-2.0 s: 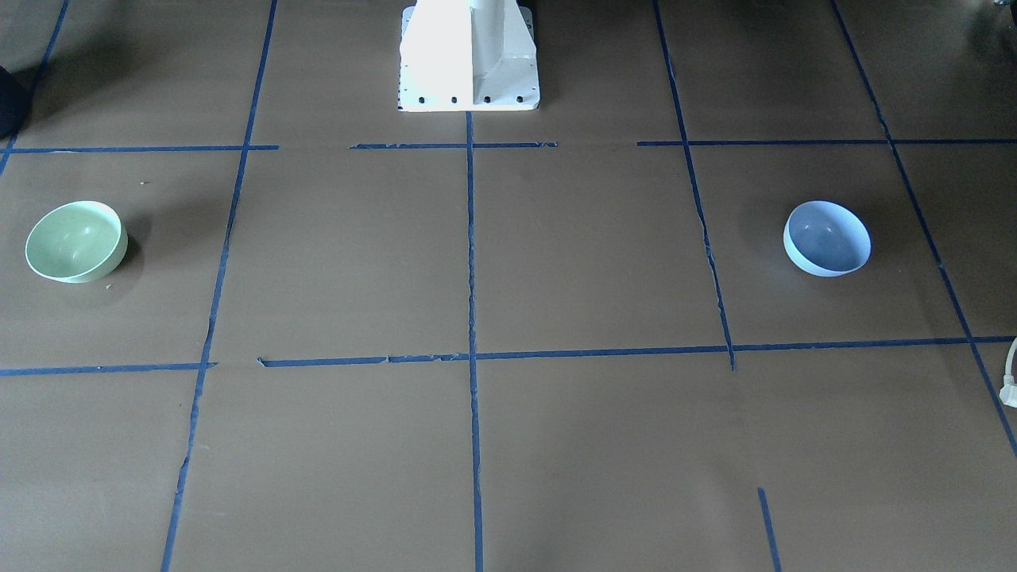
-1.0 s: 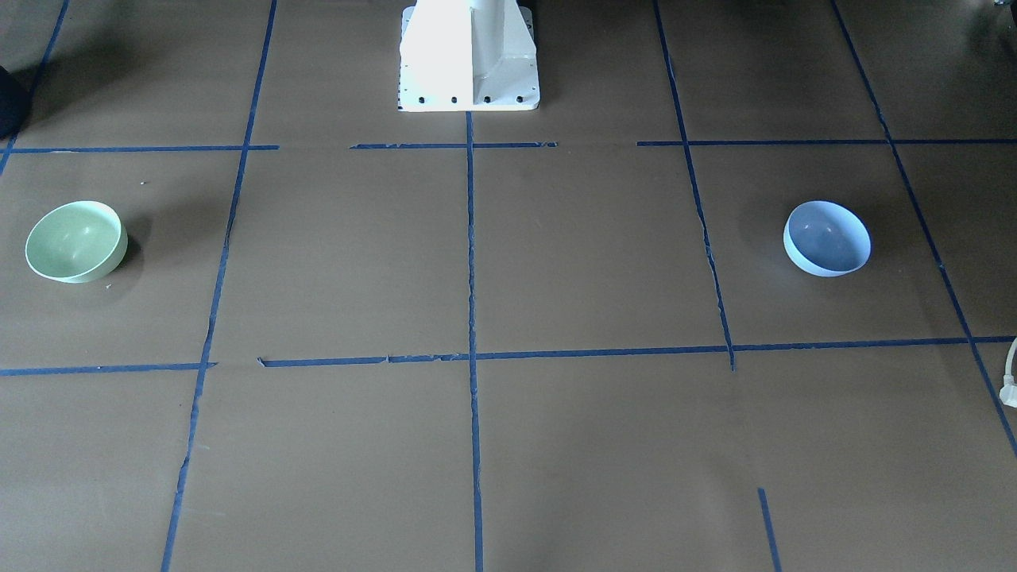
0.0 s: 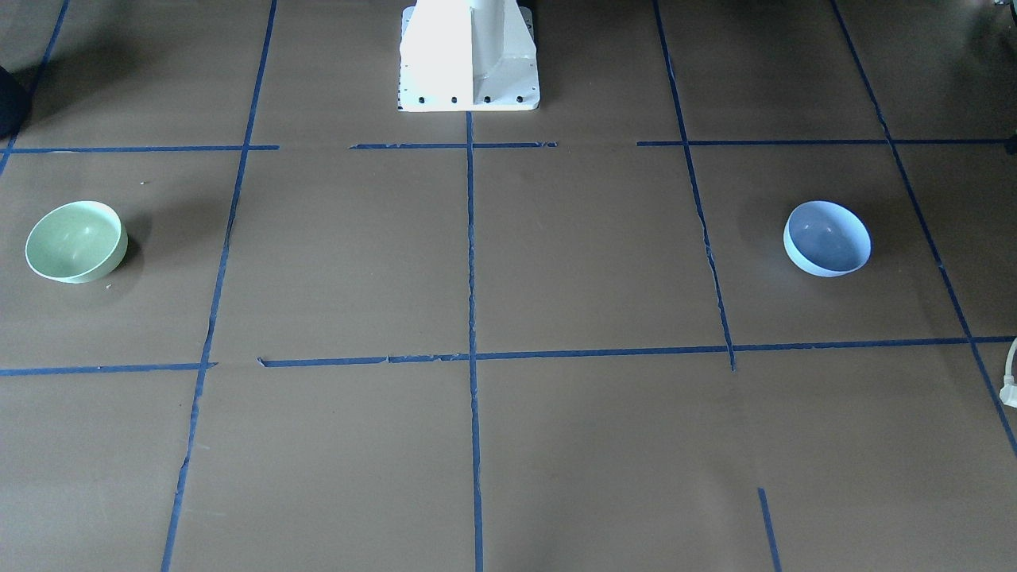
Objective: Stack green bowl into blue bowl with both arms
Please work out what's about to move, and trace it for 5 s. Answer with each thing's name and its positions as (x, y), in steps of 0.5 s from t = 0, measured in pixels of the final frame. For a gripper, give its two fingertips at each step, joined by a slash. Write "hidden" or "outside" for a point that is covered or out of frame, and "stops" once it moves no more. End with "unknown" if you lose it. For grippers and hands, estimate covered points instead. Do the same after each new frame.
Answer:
blue bowl: (826, 240) (826, 240) (825, 240) (824, 240) (775, 249) (661, 253) (505, 238) (477, 243) stops
robot's left gripper: outside/(1010, 150) (963, 207)/(913, 201) (897, 237)/(852, 235) (870, 242)/(835, 240) (831, 258)/(829, 258) (683, 252)/(681, 252) (539, 237)/(536, 237) (511, 244)/(508, 244) (506, 243)/(502, 243) (541, 242)/(494, 243) (642, 236)/(589, 239)

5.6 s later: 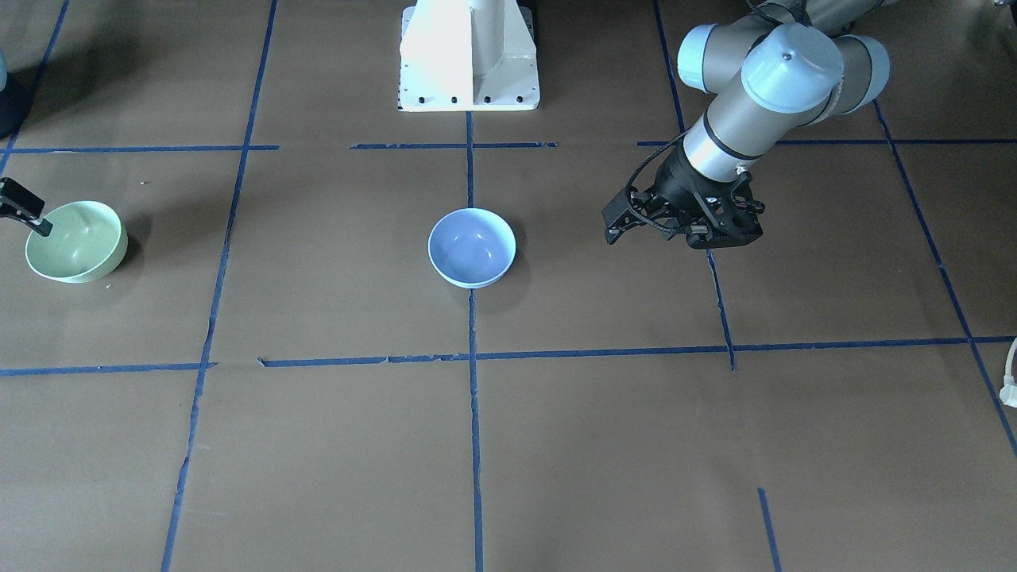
green bowl: (76, 241) (88, 241) (173, 238) (257, 236) (370, 232) (477, 229) (476, 234) (475, 239) stops
robot's left gripper: (659, 237)/(607, 240) (658, 236)/(605, 239) (657, 233)/(604, 235) (658, 213)/(605, 211) (691, 181)/(639, 177) (694, 178)/(642, 174) (694, 179)/(642, 175) (693, 181)/(641, 177) (692, 181)/(641, 178) (711, 185)/(659, 182) (853, 183)/(796, 173)
robot's right gripper: (52, 230)/(1, 234) (68, 239)/(29, 241) (70, 247)/(65, 247) (209, 249)/(205, 250) (407, 220)/(404, 221) (447, 230)/(444, 230) (451, 238)/(448, 237) (447, 239)/(444, 239) (450, 238)/(434, 237) (378, 230)/(331, 227) (148, 245)/(93, 249)

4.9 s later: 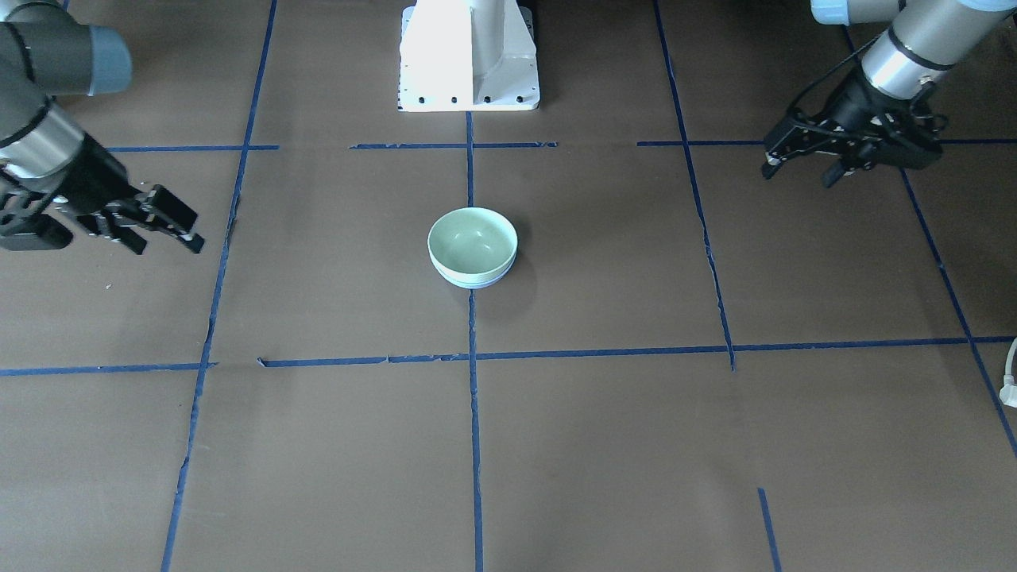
robot's left gripper: (815, 185)/(760, 177) (1005, 176)/(943, 161) outside outside outside outside outside outside outside stops
robot's right gripper: (203, 247)/(151, 248) outside outside outside outside outside stops

